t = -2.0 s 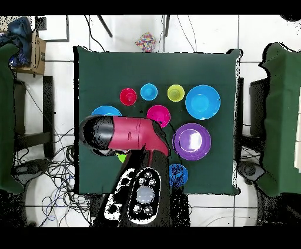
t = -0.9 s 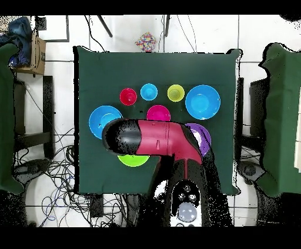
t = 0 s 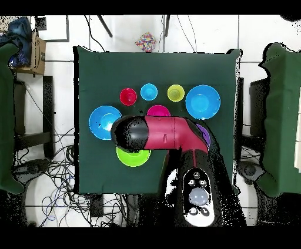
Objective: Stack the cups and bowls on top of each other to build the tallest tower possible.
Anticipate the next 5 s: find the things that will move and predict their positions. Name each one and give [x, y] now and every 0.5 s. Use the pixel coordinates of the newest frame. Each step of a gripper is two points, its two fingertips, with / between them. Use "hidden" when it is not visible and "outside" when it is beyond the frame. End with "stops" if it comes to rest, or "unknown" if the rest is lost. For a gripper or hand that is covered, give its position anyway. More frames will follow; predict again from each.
gripper: [144, 129]/[152, 135] [143, 120]/[151, 126] [142, 115]/[151, 121] [145, 109]/[153, 115] [151, 108]/[160, 115] [161, 106]/[169, 113] [172, 103]/[181, 110] [174, 103]/[183, 110] [176, 101]/[185, 107] [177, 101]/[187, 107] [178, 96]/[187, 102]

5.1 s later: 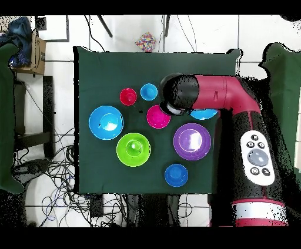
gripper: [177, 98]/[187, 103] [171, 110]/[180, 115] [167, 120]/[176, 124] [166, 131]/[174, 135] [168, 137]/[176, 141] [170, 138]/[178, 142] [173, 137]/[181, 141] [175, 130]/[183, 135] [176, 126]/[184, 130] [173, 130]/[181, 134] [171, 134]/[179, 137]

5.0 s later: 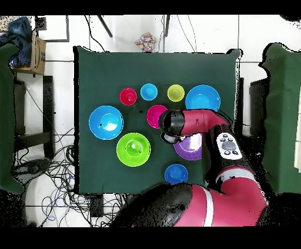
purple bowl: [192, 141] [192, 141] [192, 141] [192, 142] [194, 142] [196, 143] [197, 142] [198, 140] [201, 137] stops
gripper: [171, 134]/[179, 137] [170, 134]/[178, 138] [170, 137]/[177, 141] [172, 138]/[179, 142] [177, 139]/[178, 139] [180, 137]/[180, 137] [180, 137]/[181, 137] [181, 134]/[181, 134] [184, 130]/[184, 130] stops

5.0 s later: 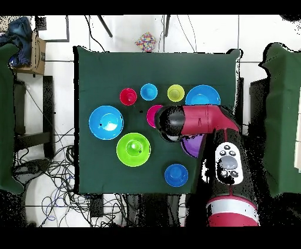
purple bowl: [202, 137] [194, 138] [187, 138] [177, 138] [165, 137] hidden hidden [133, 139] [131, 140] [134, 144] [136, 147]
gripper: [185, 130]/[185, 130] [178, 132]/[178, 132] [172, 131]/[172, 131] [162, 130]/[162, 130] [148, 130]/[148, 130] [138, 130]/[138, 130] [127, 131]/[127, 131] [120, 133]/[120, 133] [117, 131]/[117, 131] [120, 138]/[120, 138] [123, 139]/[123, 139]

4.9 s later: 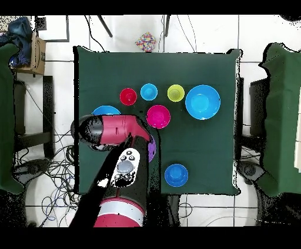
purple bowl: [135, 147] [138, 148] [139, 148] [139, 149] [138, 149] [136, 148] [138, 142] [141, 137] stops
gripper: [122, 139]/[122, 139] [125, 140]/[125, 140] [127, 140]/[127, 140] [127, 140]/[127, 140] [126, 140]/[126, 140] [123, 140]/[123, 140] [119, 137]/[126, 143] [119, 137]/[126, 143] [119, 137]/[126, 142] [119, 137]/[126, 143] [123, 136]/[130, 142]

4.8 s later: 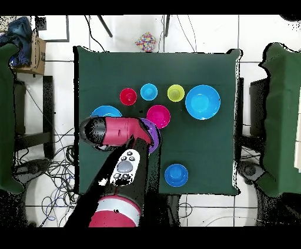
purple bowl: [141, 137] [141, 138] [141, 142] [140, 150] [140, 150] [138, 148] [133, 144] [130, 144] [130, 152] [128, 170] [128, 173]
gripper: [122, 137]/[128, 143] [126, 138]/[133, 143] [125, 138]/[132, 144] [129, 140]/[129, 141] [129, 141]/[129, 141] [128, 139]/[129, 140] [122, 135]/[122, 136] [120, 134]/[120, 134] [119, 143]/[119, 143] [115, 159]/[115, 159] [115, 163]/[115, 163]

